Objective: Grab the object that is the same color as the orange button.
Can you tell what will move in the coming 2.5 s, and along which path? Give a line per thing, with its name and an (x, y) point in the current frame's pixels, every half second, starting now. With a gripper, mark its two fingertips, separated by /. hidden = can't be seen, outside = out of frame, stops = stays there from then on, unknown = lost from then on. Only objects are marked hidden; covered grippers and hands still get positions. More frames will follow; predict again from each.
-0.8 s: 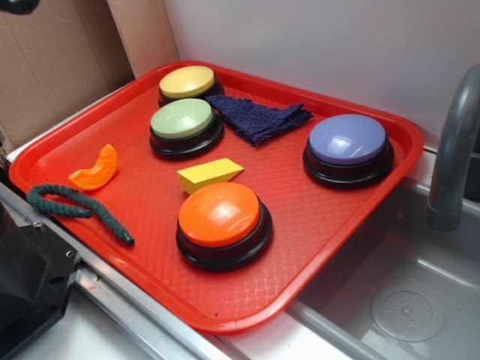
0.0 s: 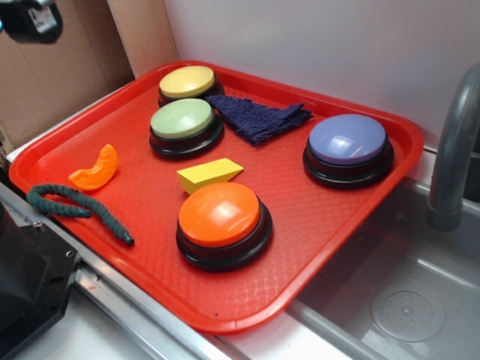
orange toy fruit slice: (96, 169) (96, 169) (96, 169) (95, 168) (91, 161) (87, 90)
robot's right gripper: outside/(47, 40) (44, 107)/(90, 107) (76, 158)/(119, 162) (89, 177)/(121, 181) (92, 171)/(113, 171) (92, 91)/(117, 84)

